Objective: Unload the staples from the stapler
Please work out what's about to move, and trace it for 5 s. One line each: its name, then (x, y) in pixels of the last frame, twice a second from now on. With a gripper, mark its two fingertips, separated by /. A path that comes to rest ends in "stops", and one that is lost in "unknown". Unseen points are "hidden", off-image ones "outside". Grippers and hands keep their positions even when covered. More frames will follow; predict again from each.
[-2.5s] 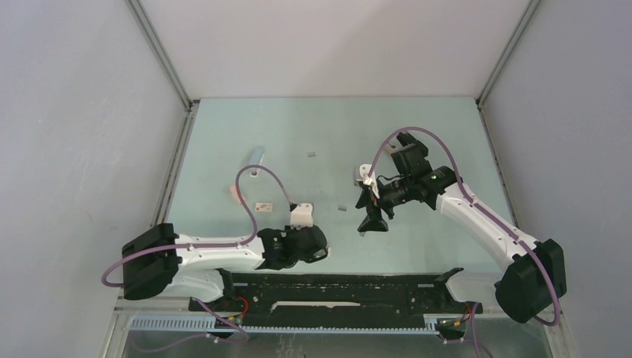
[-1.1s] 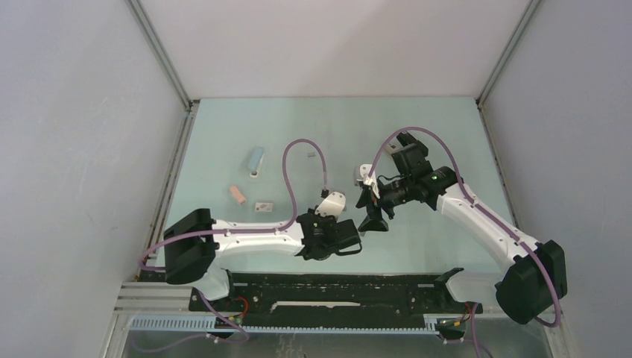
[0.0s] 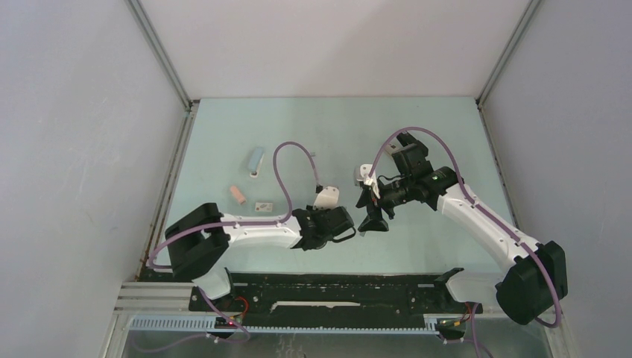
robot's left gripper: (318, 225)/(318, 225) (318, 227)/(319, 227) (318, 226)/(321, 226) (302, 219)/(320, 221) (292, 217)/(317, 221) (289, 220)/(313, 223) (292, 222)/(313, 226) (291, 222)/(312, 226) stops
robot's right gripper: (358, 229)/(356, 207) (358, 229)/(356, 207) (358, 229)/(356, 207) (359, 229)/(357, 207) (363, 228)/(361, 206) (369, 239)/(361, 213) (373, 243)/(359, 217) (374, 242)/(359, 219) (371, 238)/(357, 223) (370, 237)/(359, 226) (369, 237)/(361, 230)

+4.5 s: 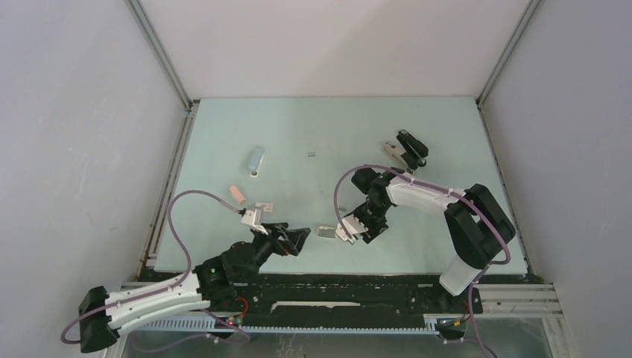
small grey staple strip: hidden hidden hidden hidden hidden (363, 223) (363, 220) (362, 213) stops
robot's left gripper: (288, 223)/(308, 228) (287, 224)/(308, 229) (287, 224)/(308, 229) (291, 226)/(310, 231) (300, 225)/(317, 231) (304, 221)/(320, 229) (308, 217)/(324, 226) (317, 209)/(332, 217) (322, 209)/(335, 215) (338, 203)/(349, 208) (355, 203)/(361, 205)
robot's right gripper: (370, 237)/(359, 226) (369, 237)/(361, 230) (367, 236)/(363, 232) (366, 235)/(365, 233) (365, 231)/(364, 230) (367, 225)/(367, 224) (366, 218)/(366, 216) (366, 214)/(365, 213) stops

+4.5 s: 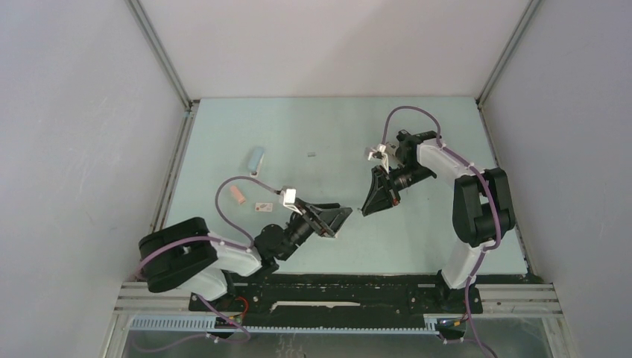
small grey staple strip: (359, 210) (360, 209) (360, 208) (360, 208) (359, 207) (357, 206) (341, 212) (321, 214) hidden hidden hidden
robot's left gripper: (339, 203)/(350, 207) (355, 203)/(361, 205) (356, 203)/(360, 205) (356, 204)/(359, 205) (360, 202)/(361, 203) (360, 203)/(361, 203) (339, 210)/(339, 210) (317, 212)/(319, 212) (298, 231)/(301, 231) (300, 234)/(302, 234) (301, 233)/(306, 235)
robot's right gripper: (363, 212)/(363, 211) (363, 212)/(363, 211) (363, 208)/(362, 208) (363, 208)/(362, 207) (362, 208)/(362, 207) (365, 210)/(361, 204) (381, 199)/(378, 190) (380, 201)/(382, 188) (375, 209)/(378, 196) stops

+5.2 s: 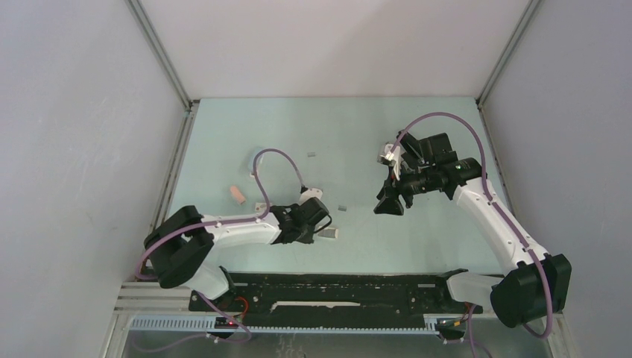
robot's left gripper: (303, 233)/(308, 234) (303, 232)/(309, 234) (303, 235)/(308, 237) (298, 235)/(308, 239) (298, 229)/(311, 237) (297, 235)/(306, 242) (303, 236)/(307, 240) (305, 237)/(306, 238) (306, 230)/(307, 231) (322, 222)/(322, 223) (323, 226)/(324, 226)

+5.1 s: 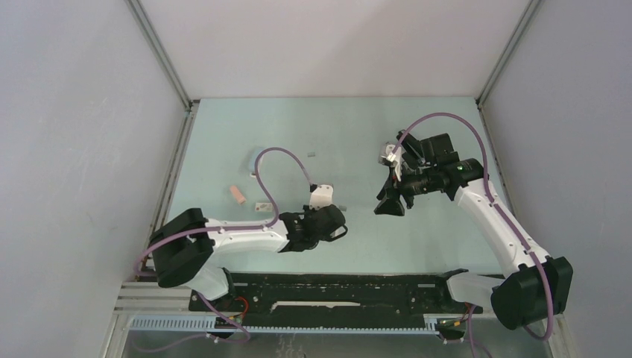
robot's left gripper: (323, 224)/(324, 224) (326, 225)/(327, 225) (324, 226)/(325, 227) (324, 228)/(325, 228) (323, 229)/(324, 229) (323, 228)/(327, 228) (322, 227)/(326, 228) (305, 205)/(330, 211) (273, 205)/(297, 208) (269, 208)/(294, 210) (269, 209)/(294, 210)
robot's right gripper: (375, 211)/(377, 198) (375, 211)/(377, 198) (375, 211)/(377, 198) (375, 211)/(377, 198) (375, 211)/(377, 198) (375, 211)/(377, 198) (375, 211)/(377, 198) (372, 219)/(373, 204) (346, 212)/(347, 196) (345, 214)/(348, 200) (344, 216)/(346, 202)

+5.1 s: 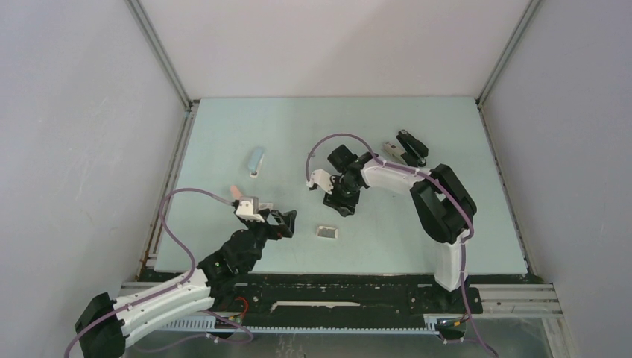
robot's left gripper: (270, 209)/(294, 210) (270, 210)/(294, 210) (273, 212)/(295, 212) (282, 212)/(302, 215) (293, 211)/(310, 216) (300, 208)/(314, 213) (306, 205)/(316, 207) (321, 196)/(327, 197) (327, 198)/(331, 199) (332, 199)/(333, 199) (333, 199)/(334, 200)
robot's right gripper: (343, 215)/(345, 202) (343, 212)/(344, 205) (344, 209)/(344, 207) (343, 205)/(343, 204) (342, 203)/(342, 202) (341, 203)/(341, 202) (337, 204)/(337, 204) stops

